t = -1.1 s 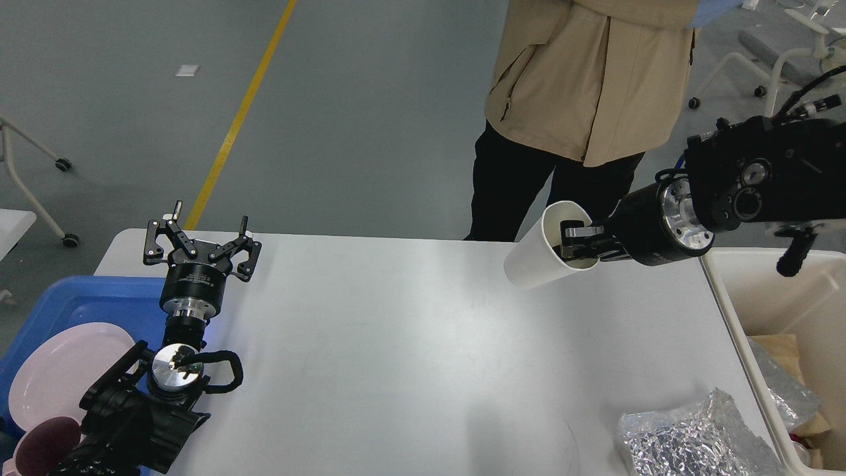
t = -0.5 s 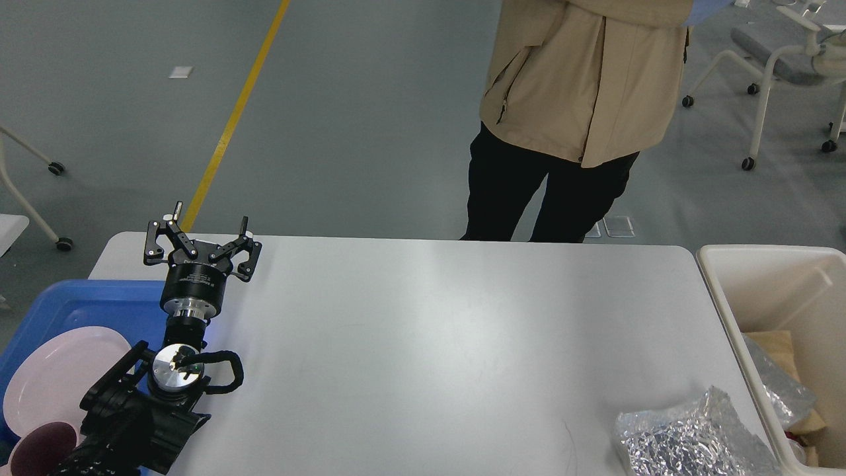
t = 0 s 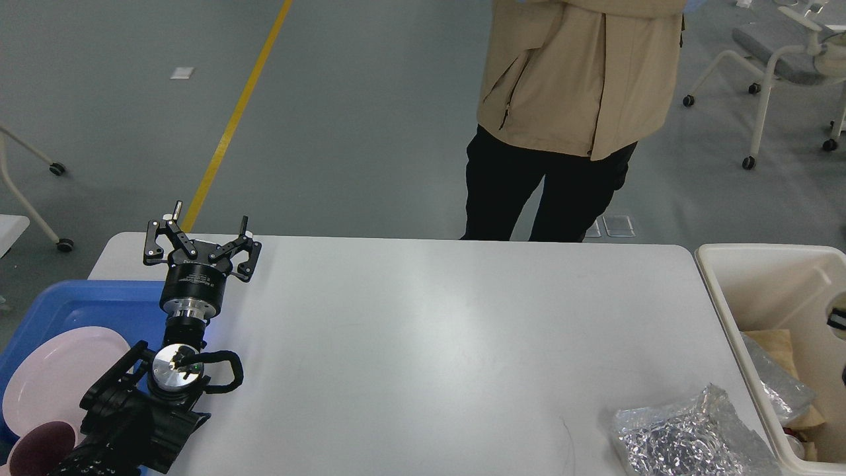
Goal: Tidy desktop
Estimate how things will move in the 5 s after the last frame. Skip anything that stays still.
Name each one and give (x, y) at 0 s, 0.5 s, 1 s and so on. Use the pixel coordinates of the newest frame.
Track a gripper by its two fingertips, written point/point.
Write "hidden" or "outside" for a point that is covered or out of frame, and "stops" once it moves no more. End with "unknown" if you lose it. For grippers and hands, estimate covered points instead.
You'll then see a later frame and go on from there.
white paper cup: (839, 315) hidden hidden (835, 362) (787, 398) (767, 389) (767, 389) (767, 389) hidden (767, 389) (767, 389)
robot's right gripper: outside outside outside outside outside (817, 313)/outside (749, 223)/(800, 258) (594, 286)/(654, 300) (679, 382)/(745, 405) (675, 462)/outside outside

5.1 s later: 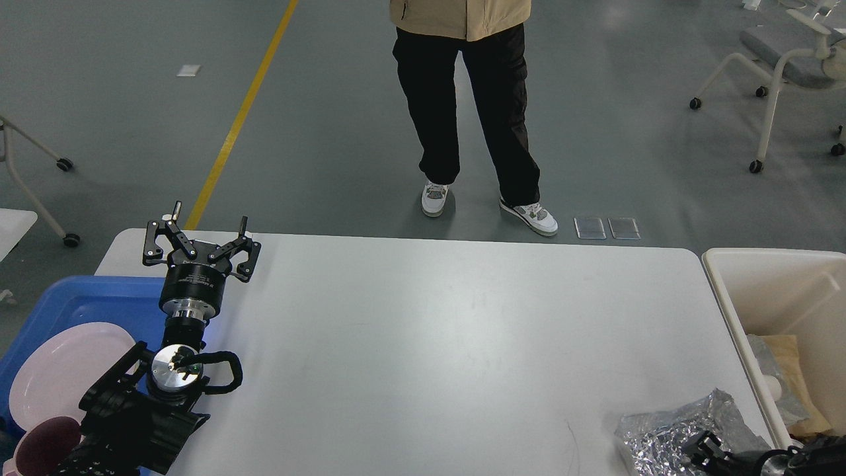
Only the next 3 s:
crinkled silver foil bag: (690, 442) (670, 375) (646, 294) (570, 237) (690, 273) (811, 324) (792, 369)
robot's right gripper: outside (712, 470)/(712, 470) (695, 357)/(695, 357) (586, 231)/(586, 231) (743, 246)/(743, 246) outside (842, 317)/outside

